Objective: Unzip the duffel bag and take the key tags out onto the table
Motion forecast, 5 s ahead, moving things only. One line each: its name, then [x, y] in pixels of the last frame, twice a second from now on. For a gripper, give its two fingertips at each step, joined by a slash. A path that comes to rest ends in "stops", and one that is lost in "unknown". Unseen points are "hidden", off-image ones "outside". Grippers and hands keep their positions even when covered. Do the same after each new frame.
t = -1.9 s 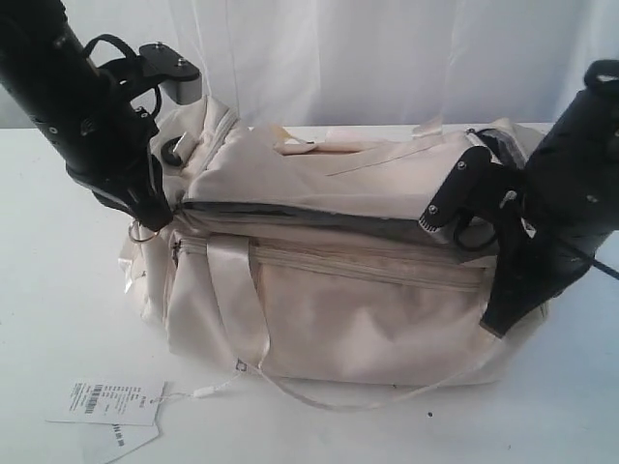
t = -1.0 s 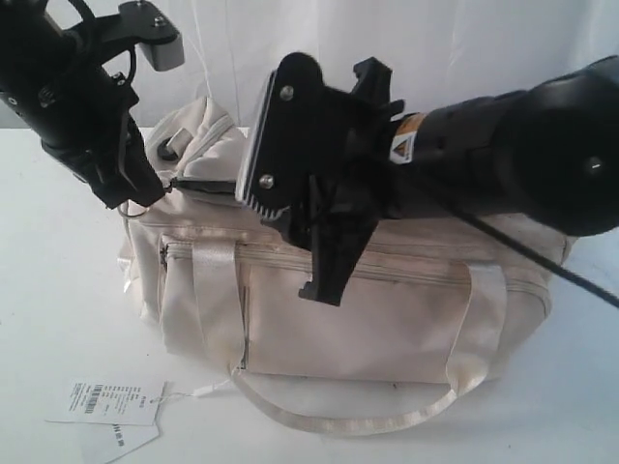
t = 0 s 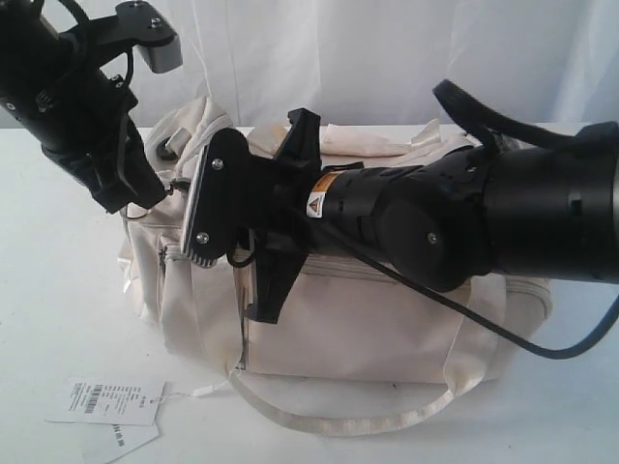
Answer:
robot's left gripper: [152, 195]/[156, 200] [166, 166]/[170, 171] [179, 156]/[183, 160] [186, 138]/[190, 142] [160, 170]/[164, 174] [161, 148]/[164, 153] [160, 149]/[163, 154] [161, 149]/[164, 154] [162, 150]/[165, 154] [164, 149]/[167, 154] [174, 147]/[177, 151]
robot's right gripper: [231, 223]/[236, 202] [240, 236]/[241, 233] [243, 244]/[243, 241] [244, 241]/[244, 238] [229, 257]/[257, 204] [161, 223]/[197, 175] [172, 202]/[173, 201] [155, 216]/[194, 172] [185, 215]/[222, 175] [195, 226]/[221, 198] [211, 223]/[213, 221]

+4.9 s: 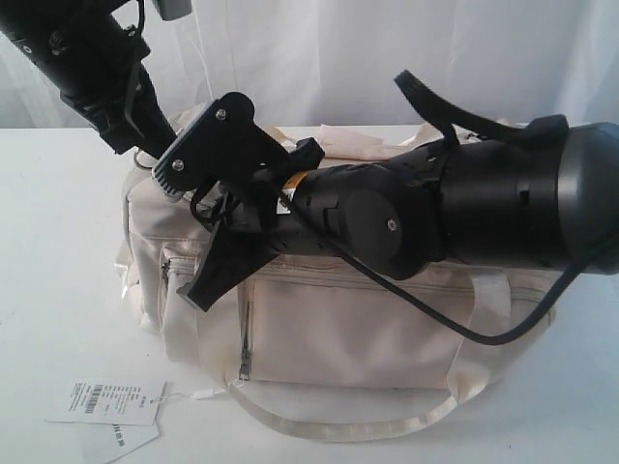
robot's left gripper: [170, 152]/[173, 157] [189, 150]/[192, 154] [192, 115]/[196, 119] [211, 104]/[216, 108] [187, 63]/[215, 91] [140, 81]/[147, 86] [67, 137]/[70, 139] [20, 329]/[24, 331] [22, 370]/[25, 372] stops
robot's right gripper: [210, 222]/[213, 218] [216, 232]/[218, 230] [218, 230]/[220, 228] [220, 234]/[222, 231] [226, 253]/[228, 250] [224, 261]/[236, 246] [244, 245]/[282, 184] [320, 283]/[341, 218] [321, 263]/[330, 228] [325, 234]/[332, 205] [325, 251]/[330, 219]

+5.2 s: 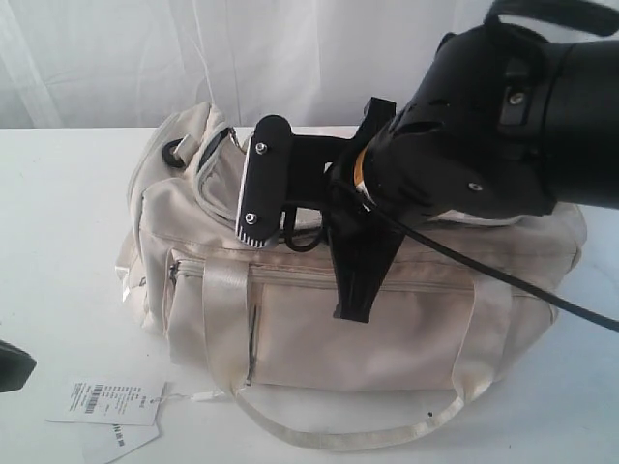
beige duffel bag: [349, 254] [349, 252] [349, 251] [349, 248] [350, 237] [350, 234] [350, 236] [350, 236] [350, 236] [350, 239] [350, 243]
robot's right gripper: [335, 234]/[338, 217] [343, 208]/[344, 204] [350, 204]/[354, 184] [357, 154]/[358, 151] [361, 52]/[362, 50] [358, 52]/[361, 49] [358, 61]/[386, 25] [400, 55]/[401, 54] [387, 162]/[387, 162] [397, 204]/[433, 183] [377, 218]/[414, 203]

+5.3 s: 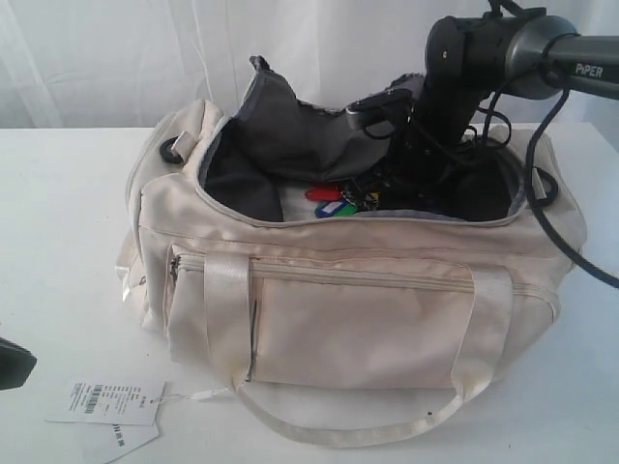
ring of colourful key tags: [368, 201] [380, 187] [380, 169] [370, 146] [399, 131] [419, 139] [439, 255] [455, 356] [432, 398] [410, 417] [404, 419]
robot's right gripper: [383, 227]/[404, 219] [403, 172]/[406, 171] [388, 132]/[391, 131] [367, 133]/[370, 132] [412, 71]/[415, 70] [444, 62]/[449, 60] [474, 176]/[478, 174] [477, 318]/[481, 316] [445, 357]/[448, 356] [399, 366]/[402, 365] [367, 329]/[404, 325]

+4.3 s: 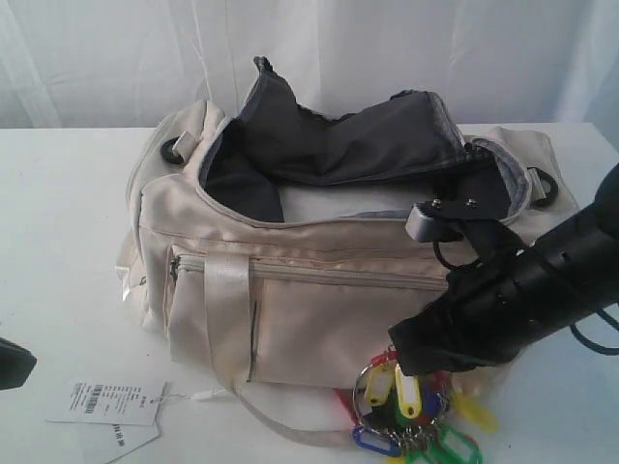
ring of colourful key tags: [413, 416] [406, 418] [400, 421] stops
robot's left gripper: [23, 366]/[26, 368] [23, 366]/[26, 368] [23, 366]/[26, 368] [24, 361]/[28, 363] [53, 346]/[56, 348] [65, 342]/[69, 343] outside/[3, 316] outside outside outside outside
robot's right gripper: [406, 367]/[409, 366] [394, 371]/[399, 370] [367, 272]/[404, 260] [421, 254]/[432, 247] [547, 149]/[547, 149] stops

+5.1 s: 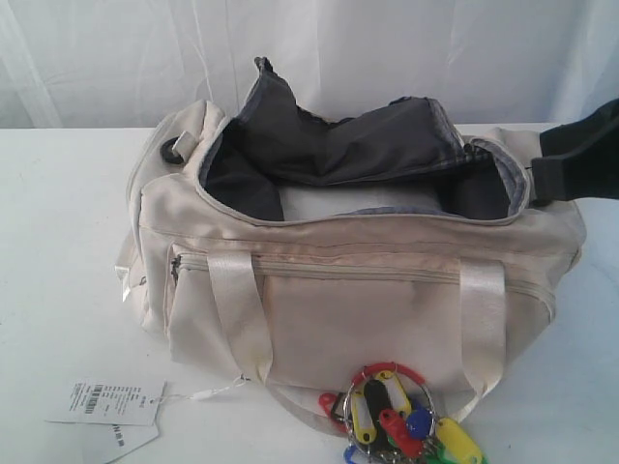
robot's right gripper: [548, 147]/[548, 147] [548, 147]/[548, 147] [548, 147]/[548, 147] [548, 147]/[548, 147] outside outside [608, 349]/[608, 349] outside outside outside outside

